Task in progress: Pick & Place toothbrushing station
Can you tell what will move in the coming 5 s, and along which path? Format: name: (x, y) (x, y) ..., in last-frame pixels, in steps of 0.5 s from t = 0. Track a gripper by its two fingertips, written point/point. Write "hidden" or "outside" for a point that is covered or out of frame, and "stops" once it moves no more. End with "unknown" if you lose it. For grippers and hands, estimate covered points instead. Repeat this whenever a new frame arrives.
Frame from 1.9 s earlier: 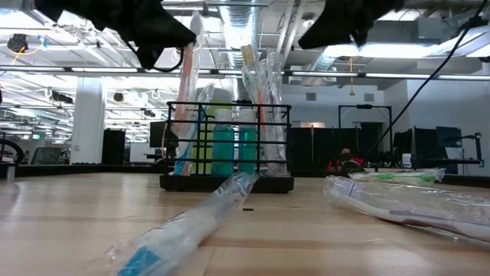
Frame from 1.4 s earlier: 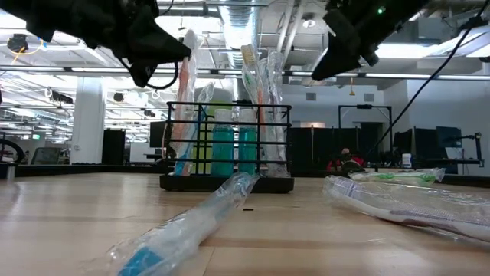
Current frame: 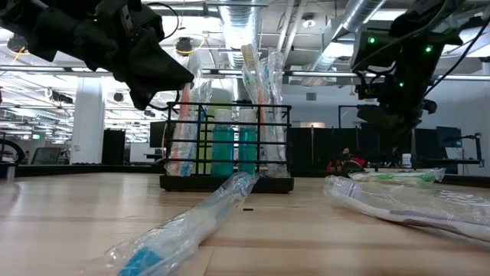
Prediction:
wrapped green toothbrush: (397, 177) (397, 177) (397, 177) (396, 177) (394, 177) (392, 176) (365, 138) (334, 67) (305, 34) (276, 13) (264, 4)
robot's left gripper: (193, 85)/(193, 80) (193, 75)/(192, 58) (192, 58)/(190, 39) (192, 58)/(190, 39) (193, 58)/(190, 39) (193, 57)/(191, 38) (195, 49)/(193, 29) (200, 18)/outside (200, 0)/outside outside outside
robot's right gripper: (382, 151)/(386, 150) (387, 157)/(391, 156) (390, 169)/(398, 166) (384, 171)/(393, 168) (383, 182)/(389, 179) (384, 179)/(385, 179) (353, 143)/(354, 143) (321, 66)/(321, 66) (291, 5)/(291, 5) outside outside

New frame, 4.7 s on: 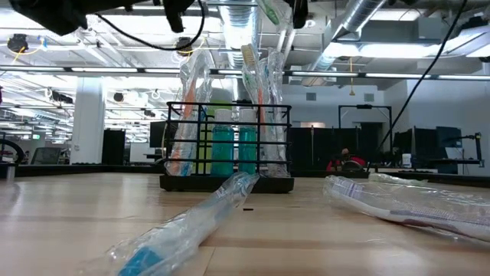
wrapped green toothbrush: (264, 5) (264, 3) (265, 4) (259, 5) (227, 3) (201, 19) (185, 39) (183, 65) (190, 94) (191, 102) (191, 104)
robot's left gripper: outside outside outside outside outside outside (199, 10)/(198, 8) (197, 28)/(196, 26) (207, 52)/(206, 50) (207, 60)/(207, 59) (208, 75)/(208, 74)

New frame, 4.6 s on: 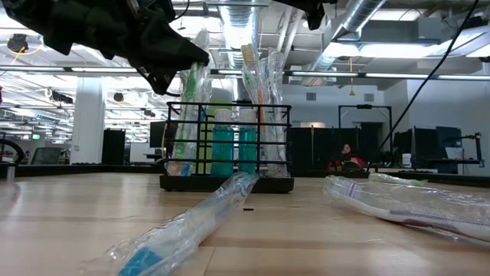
wrapped purple toothbrush: (425, 209) (425, 209) (425, 209) (425, 209) (425, 209) (425, 209) (425, 209) (417, 210) (408, 211) (404, 211) (391, 188)
robot's left gripper: (207, 61)/(206, 59) (209, 73)/(209, 71) (208, 66)/(207, 57) (201, 47)/(198, 28) (191, 15)/outside (188, 6)/outside (189, 1)/outside outside outside outside outside
robot's right gripper: outside outside outside outside (314, 24)/(312, 34) (377, 153)/(376, 161) (370, 160)/(372, 175) (368, 184)/(370, 198) (365, 197)/(368, 210) (356, 212)/(356, 216) (342, 200)/(342, 200)

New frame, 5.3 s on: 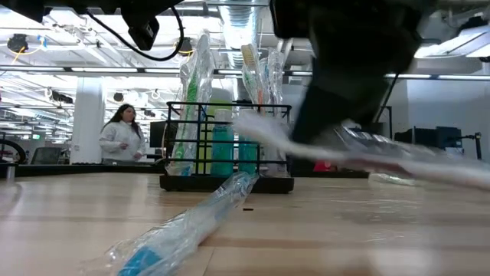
wrapped purple toothbrush: (371, 155) (274, 52) (246, 18) (228, 4) (217, 3) (217, 3) (223, 3) (215, 5) (173, 10) (173, 16) (180, 31)
robot's right gripper: (297, 145)/(297, 145) (204, 23)/(204, 23) outside outside outside outside outside outside outside outside outside

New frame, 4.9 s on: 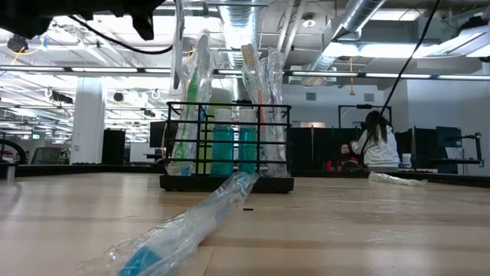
wrapped purple toothbrush: (178, 27) (188, 50) (192, 85) (192, 105) stops
robot's left gripper: outside (197, 3)/(197, 2) (205, 41)/(205, 40) (206, 63)/(206, 62) (204, 67)/(204, 62) (196, 39)/(194, 30) (173, 25)/(171, 15) (174, 16)/(173, 4) (149, 3)/outside (131, 5)/outside (140, 87)/(142, 65)
robot's right gripper: outside outside outside outside outside outside outside (316, 52)/(316, 52) (360, 63)/(360, 63) (373, 62)/(373, 62) (375, 62)/(375, 62)

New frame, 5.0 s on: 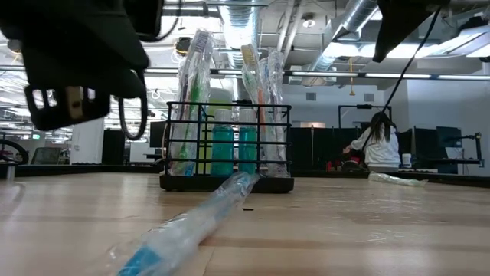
wrapped blue and white toothbrush: (182, 228) (182, 228) (182, 228) (182, 228) (183, 228) (186, 228) (184, 213) (203, 166) hidden (279, 142) (240, 175)
robot's left gripper: (140, 87)/(142, 65) (167, 123)/(181, 71) (181, 125)/(200, 77) (198, 175)/(223, 137) (201, 190)/(225, 164) (209, 212)/(232, 191) (224, 201)/(224, 201) (234, 150)/(234, 150) outside outside outside
robot's right gripper: (375, 62)/(375, 62) (375, 62)/(375, 62) (377, 61)/(377, 61) (381, 58)/(381, 58) (382, 58)/(382, 58) (381, 58)/(381, 58) (381, 58)/(381, 58) (381, 58)/(381, 58) (364, 38)/(364, 38) outside outside

